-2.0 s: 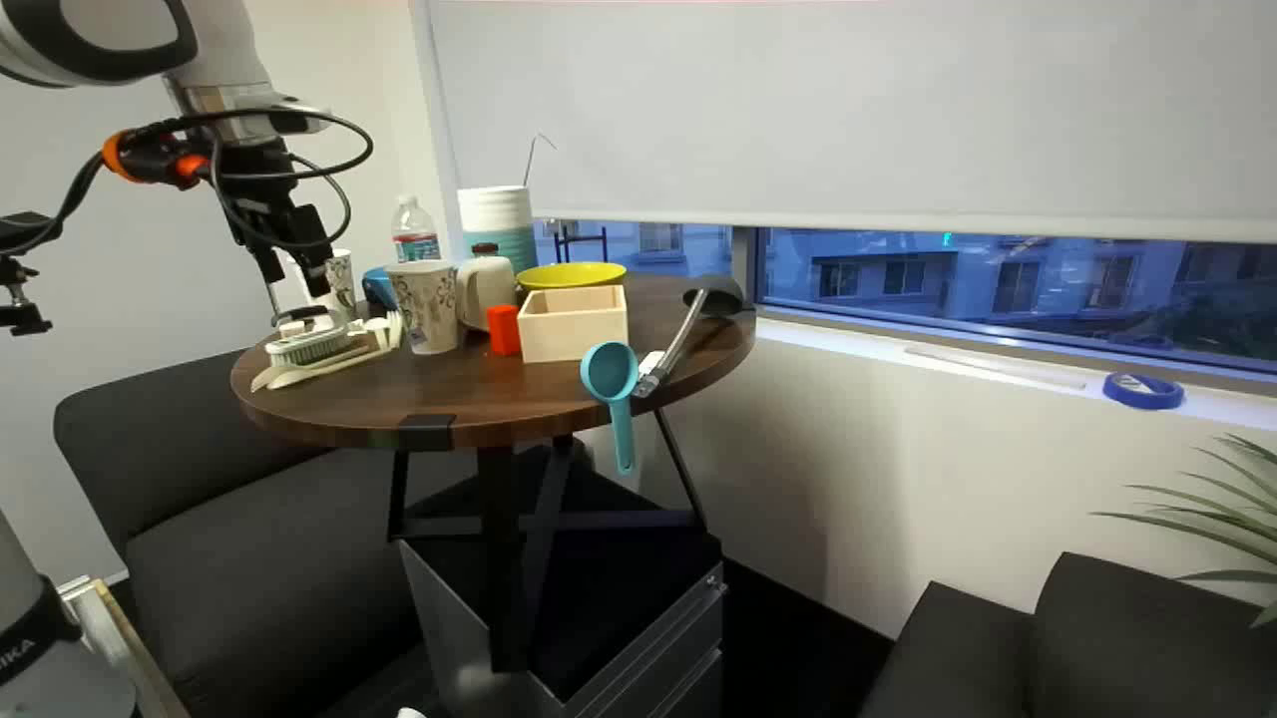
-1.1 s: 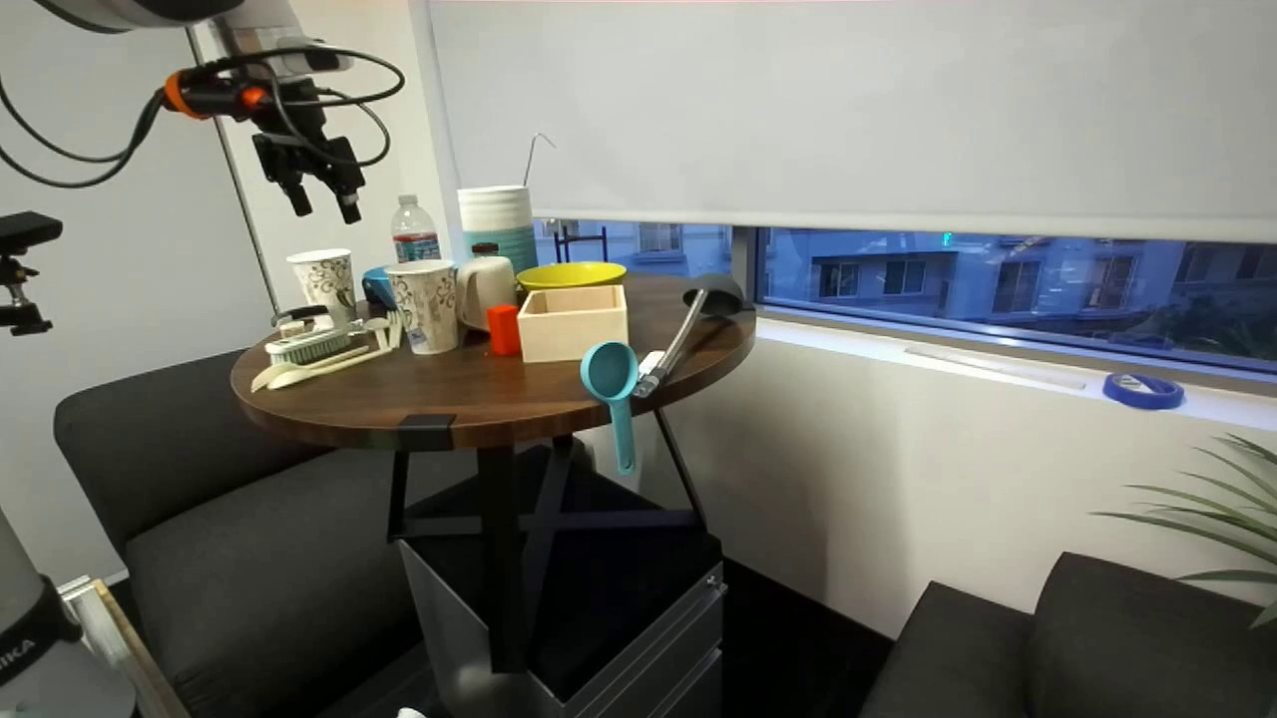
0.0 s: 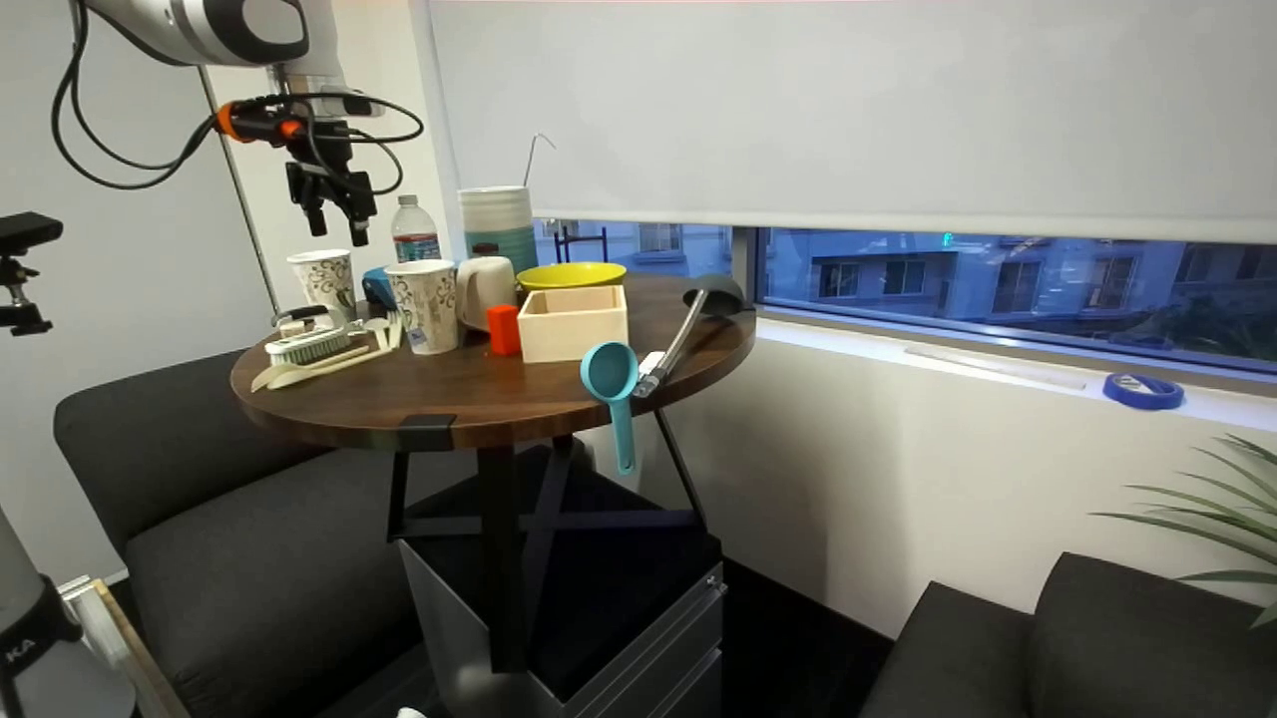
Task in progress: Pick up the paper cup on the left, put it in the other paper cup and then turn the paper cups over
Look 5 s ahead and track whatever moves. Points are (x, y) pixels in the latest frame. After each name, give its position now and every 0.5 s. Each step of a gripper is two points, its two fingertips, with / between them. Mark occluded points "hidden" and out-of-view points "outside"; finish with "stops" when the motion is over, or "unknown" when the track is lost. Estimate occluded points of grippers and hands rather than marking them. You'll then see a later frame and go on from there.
patterned paper cup: (325, 291) (325, 291) (325, 291) (321, 275) (319, 256) (330, 213) (356, 200) (387, 217) (414, 267) (425, 294) (425, 295)
gripper: (359, 245)/(322, 235) (342, 262)/(312, 250) (336, 276)/(325, 269) (328, 275)/(327, 274) (324, 237)/(323, 237) (318, 181)/(318, 180) (348, 173)/(348, 172) (381, 193)/(381, 193) (391, 219)/(391, 218) (405, 243)/(407, 235) (399, 295)/(407, 279)

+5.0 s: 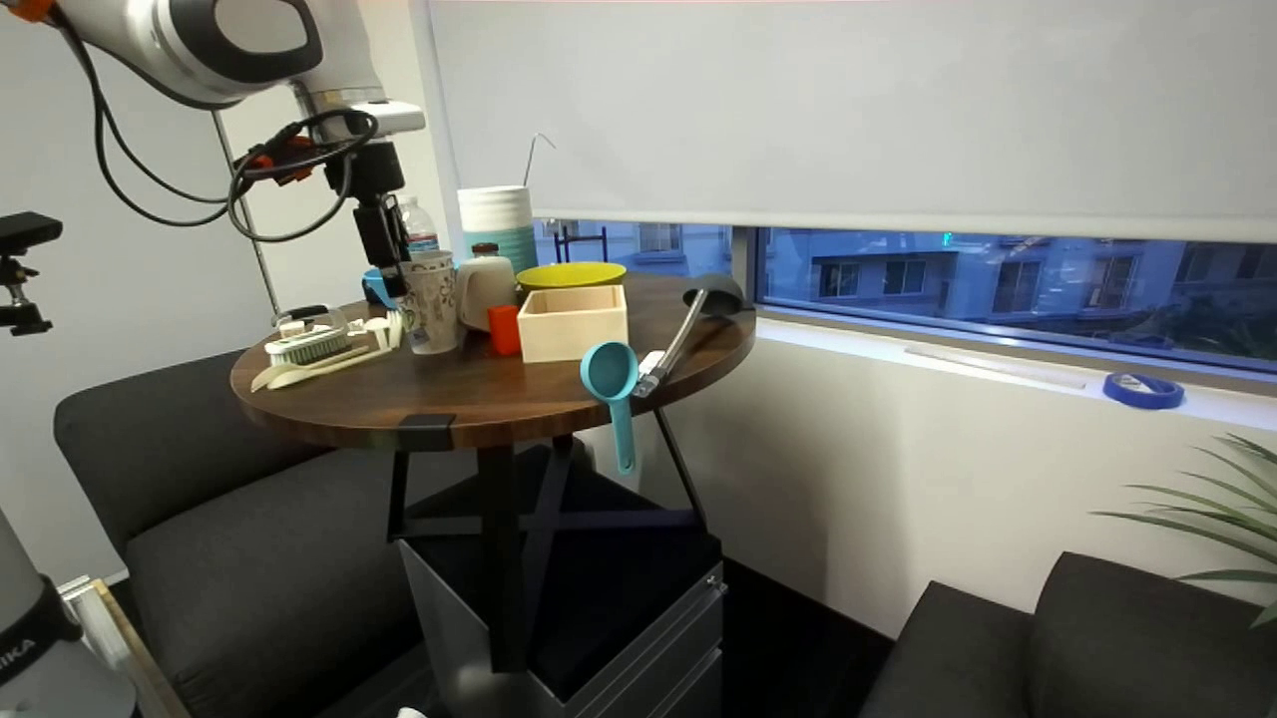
patterned paper cup: (425, 295) (411, 295) (377, 297) (369, 303) (367, 339) (385, 343) (419, 339) (396, 342) stops
patterned paper cup: (427, 307) (415, 307) (385, 307) (379, 311) (377, 337) (393, 339) (423, 335) (403, 338) stops
gripper: (399, 295)/(407, 279) (377, 312)/(393, 300) (335, 308)/(363, 302) (306, 314)/(345, 312) (244, 320)/(310, 329) (242, 289)/(318, 306) (319, 219)/(358, 235) (370, 219)/(387, 228) (394, 229)/(384, 243) (440, 247)/(401, 261) (445, 260)/(400, 272)

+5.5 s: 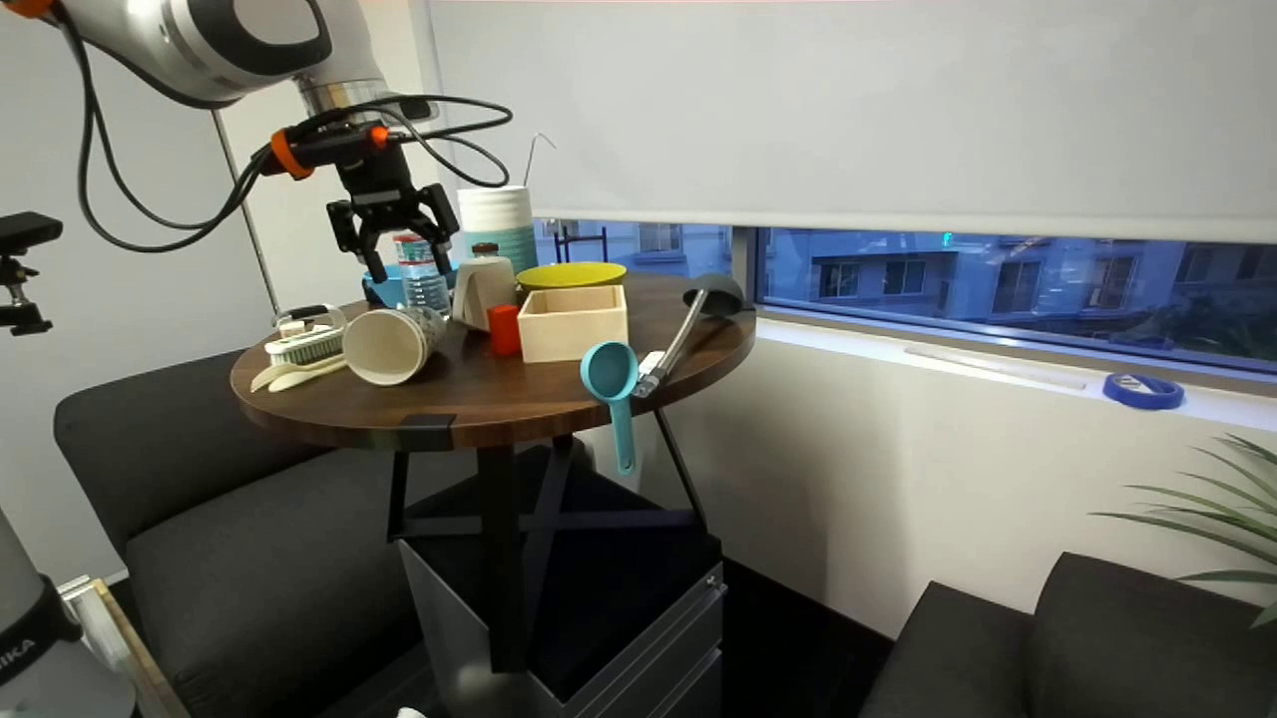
patterned paper cup: (391, 343) (401, 342) (395, 343) (393, 342) (393, 341) (393, 340) (408, 324) (426, 307) (438, 294) stops
patterned paper cup: (399, 339) (407, 338) (403, 339) (400, 338) (399, 336) (399, 332) (414, 316) (432, 298) (444, 285) stops
gripper: (443, 272)/(385, 281) (448, 283)/(386, 292) (449, 306)/(388, 313) (447, 326)/(386, 331) (441, 340)/(385, 343) (437, 338)/(394, 340) (446, 313)/(408, 315) (462, 293)/(427, 296) (472, 265)/(439, 269) (474, 259)/(440, 261) (481, 258)/(446, 259)

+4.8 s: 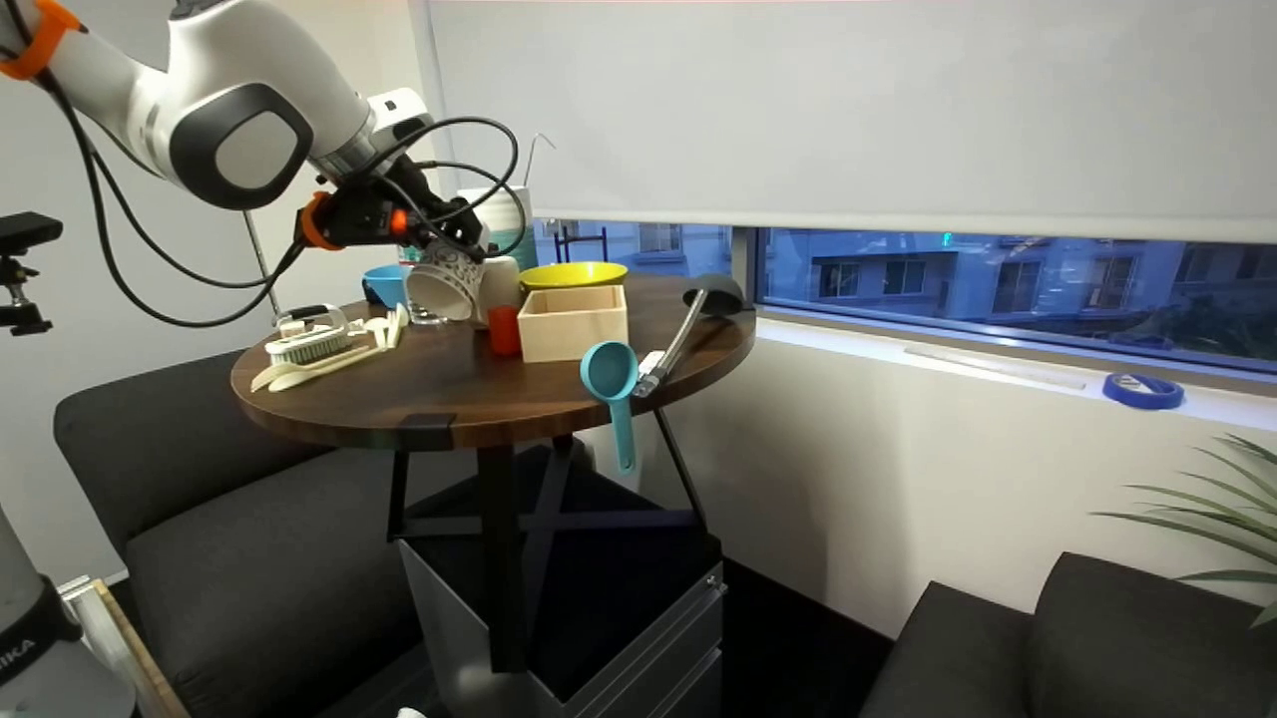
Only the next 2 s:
patterned paper cup: (443, 283) (431, 306) (421, 325) stops
patterned paper cup: (449, 275) (433, 296) (419, 313) stops
gripper: (477, 258)/(444, 259) (487, 262)/(444, 262) (493, 264)/(444, 264) (484, 229)/(434, 237) (406, 216)/(350, 221)

